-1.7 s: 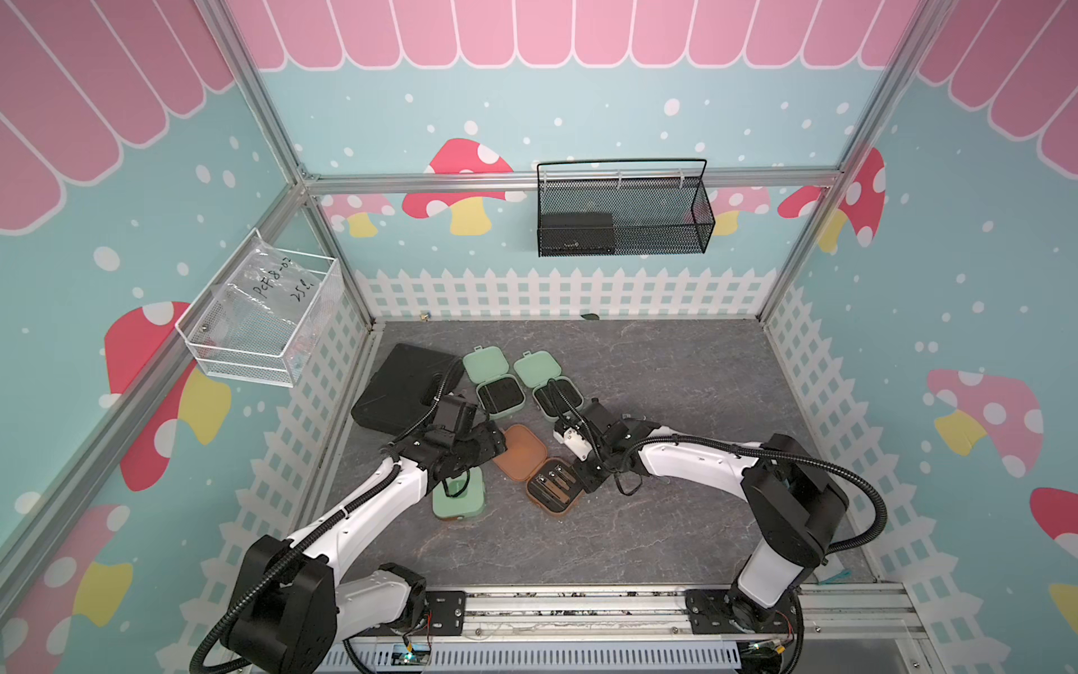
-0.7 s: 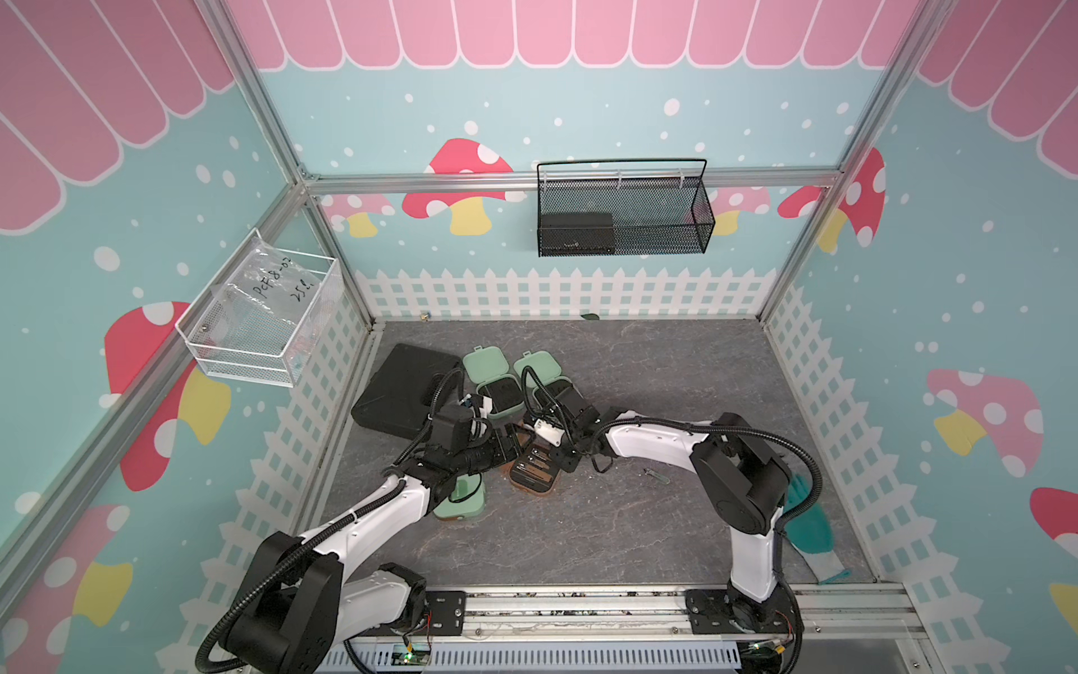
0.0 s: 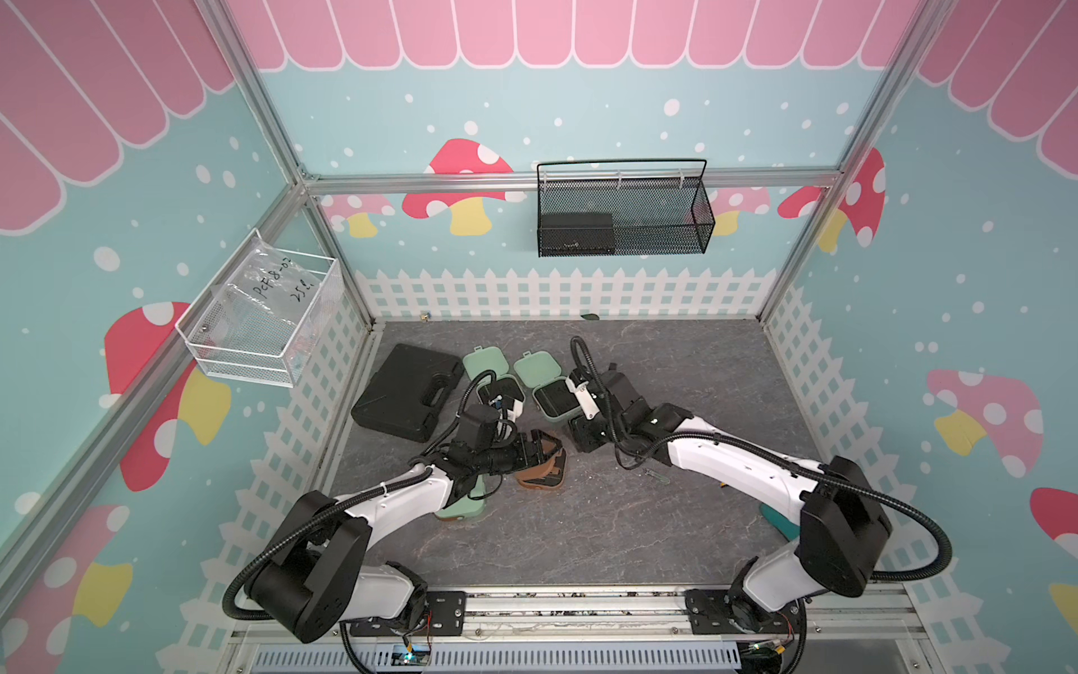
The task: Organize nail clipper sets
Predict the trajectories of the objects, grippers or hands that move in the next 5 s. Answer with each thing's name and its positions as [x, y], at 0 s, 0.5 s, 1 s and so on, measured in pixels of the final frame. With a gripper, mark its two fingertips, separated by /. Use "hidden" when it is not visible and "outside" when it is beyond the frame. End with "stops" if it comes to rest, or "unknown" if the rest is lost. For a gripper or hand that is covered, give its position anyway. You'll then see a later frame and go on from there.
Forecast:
brown manicure case: [539, 463] [540, 464] [539, 464] [534, 462] [534, 462] [534, 462] [534, 462] [534, 462] [530, 458] [524, 453] [497, 445]
robot's left gripper: [538, 453]/[561, 444] [536, 458]/[560, 449] [519, 452]/[548, 444] [513, 446]/[543, 441] [505, 461]/[535, 455] [512, 462]/[540, 455] [512, 462]/[540, 456] [513, 462]/[540, 456] [514, 462]/[540, 456] [502, 454]/[528, 446] [471, 450]/[497, 436]
robot's right gripper: [564, 429]/[587, 417] [561, 454]/[578, 451] [555, 457]/[563, 456] [551, 453]/[560, 450] [552, 452]/[564, 449] [550, 461]/[559, 458] [551, 464]/[560, 462] [549, 460]/[558, 459] [550, 461]/[558, 461] [537, 451]/[545, 451] [504, 440]/[513, 439]

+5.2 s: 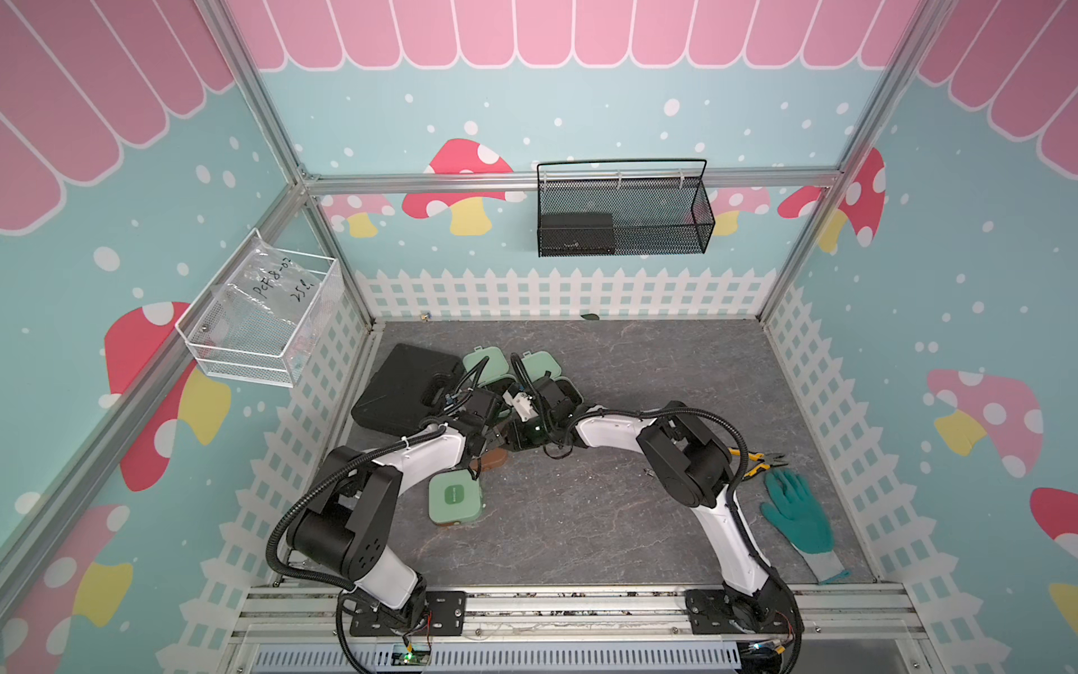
mint green case with black insert: [494, 381] [494, 381] [494, 381] [495, 381] [497, 381] [501, 378] [513, 410] [523, 448] [525, 466] stops
robot's left gripper: [460, 452]/[489, 437] [452, 452]/[482, 437] [474, 415]/[494, 405] [475, 408]/[487, 401] [485, 405]/[485, 405] [487, 404]/[487, 404] [504, 415]/[504, 415] [512, 486]/[512, 486] [523, 508]/[523, 508] [516, 515]/[535, 500] [513, 495]/[541, 477]
robot's right gripper: [494, 445]/[504, 443] [493, 453]/[506, 448] [545, 458]/[560, 452] [557, 466]/[571, 460] [557, 465]/[571, 460] [559, 464]/[573, 459] [576, 453]/[589, 447] [588, 450]/[601, 442] [593, 465]/[606, 456] [598, 463]/[614, 453] [646, 434]/[666, 429]

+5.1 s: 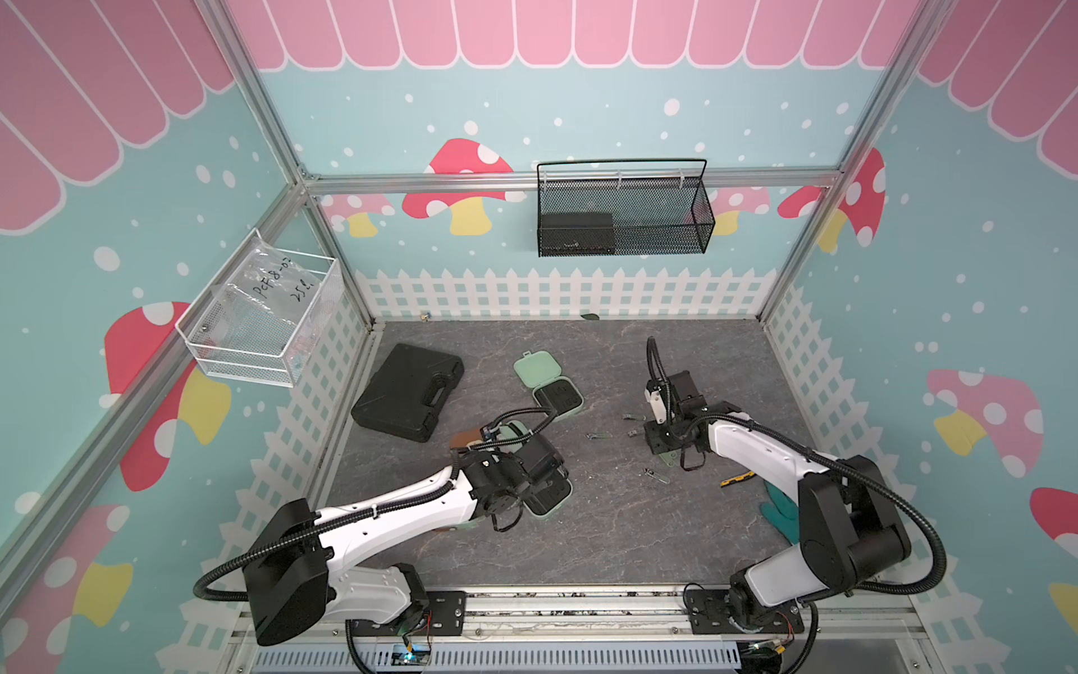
green nail clipper: [660, 453] [660, 453] [660, 453] [647, 453] [608, 463] [542, 485] stops
robot's left gripper: [510, 485]/[539, 469] [500, 465]/[529, 451] [504, 467]/[534, 454] [506, 463]/[534, 451] [500, 457]/[524, 445] [489, 462]/[511, 448] [489, 464]/[512, 451] stops
robot's right gripper: [647, 440]/[666, 435] [648, 455]/[665, 450] [645, 455]/[658, 451] [648, 455]/[654, 453] [590, 453]/[596, 450] [537, 491]/[543, 486] [537, 491]/[542, 486] [541, 487]/[547, 483] stops

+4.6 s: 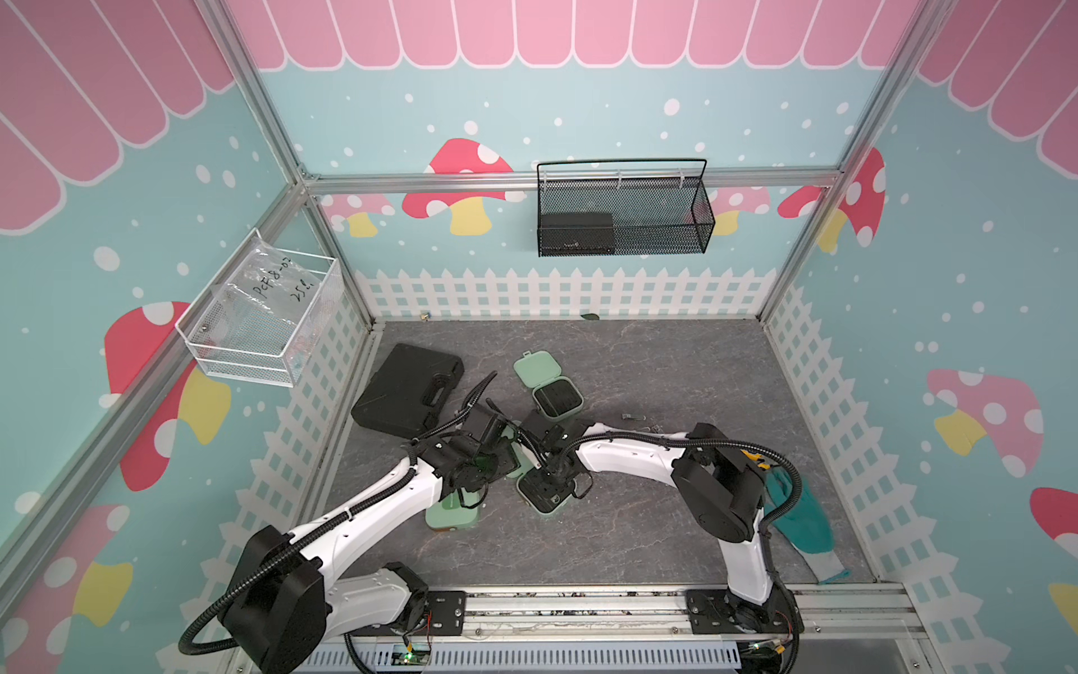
robot's left gripper: [490, 471]/[514, 457] [489, 471]/[516, 456] [490, 466]/[517, 453] [491, 466]/[515, 454] [509, 464]/[509, 464] [526, 478]/[526, 478] [534, 488]/[534, 488] stops
robot's right gripper: [543, 491]/[548, 486] [539, 490]/[554, 478] [536, 483]/[552, 470] [539, 484]/[542, 482] [537, 488]/[539, 486] [549, 461]/[552, 459] [576, 444]/[580, 443] [590, 446]/[595, 444] [601, 434]/[615, 427] [600, 441]/[612, 428] [596, 440]/[606, 425]

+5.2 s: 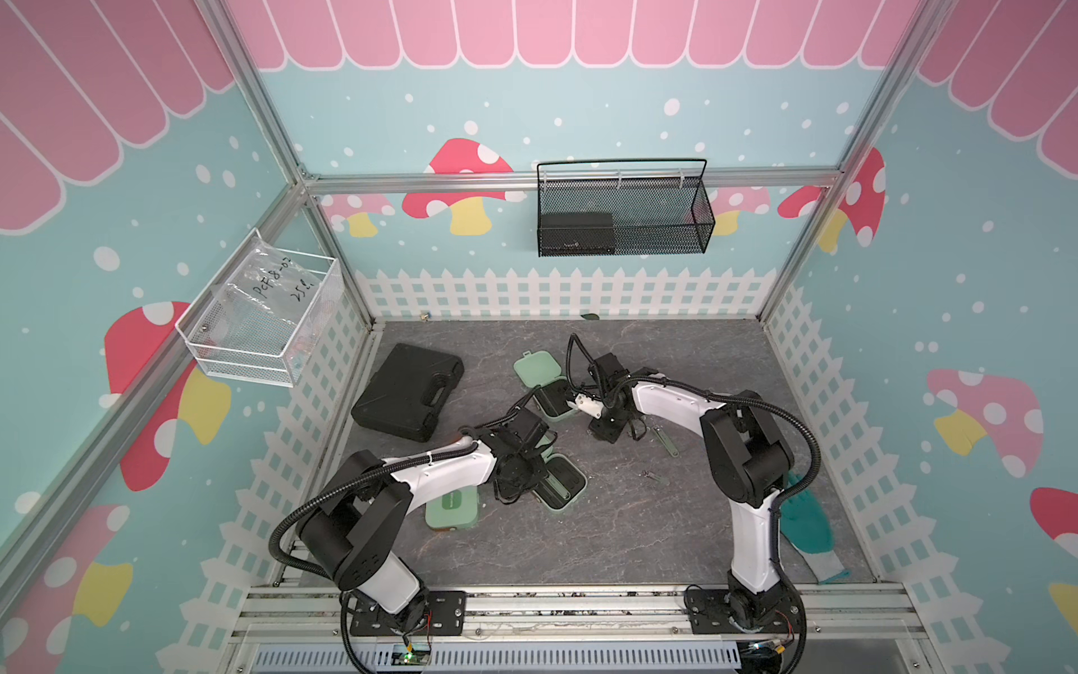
robot's right gripper: [598, 437]/[606, 424] [598, 434]/[602, 428] [604, 435]/[607, 432] [575, 470]/[578, 466] [561, 486]/[565, 483] [562, 480]/[565, 477] [560, 476]/[564, 473] [561, 481]/[565, 477] [563, 483]/[567, 480] [561, 482]/[565, 479] [556, 479]/[566, 471]

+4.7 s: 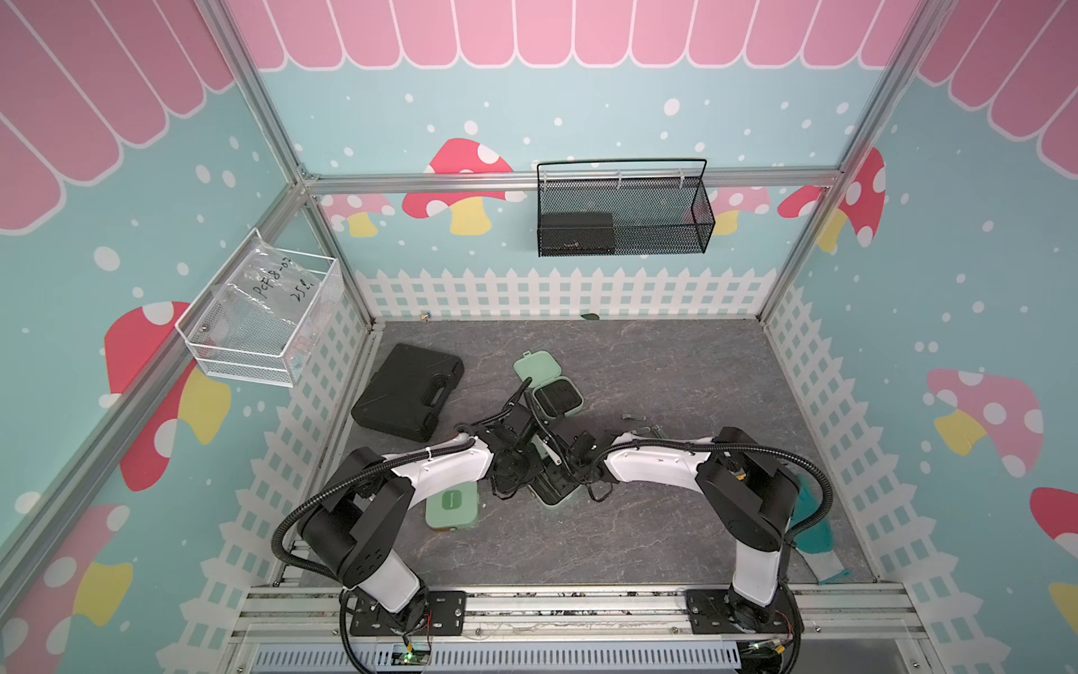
robot's right gripper: [558, 481]/[563, 476] [558, 481]/[569, 473] [557, 484]/[569, 475] [552, 470]/[556, 467] [554, 471]/[557, 469] [563, 460]/[570, 456] [626, 422]/[643, 413] [628, 418]/[641, 405] [631, 419]/[642, 407] [632, 413]/[635, 409] [627, 402]/[631, 400]

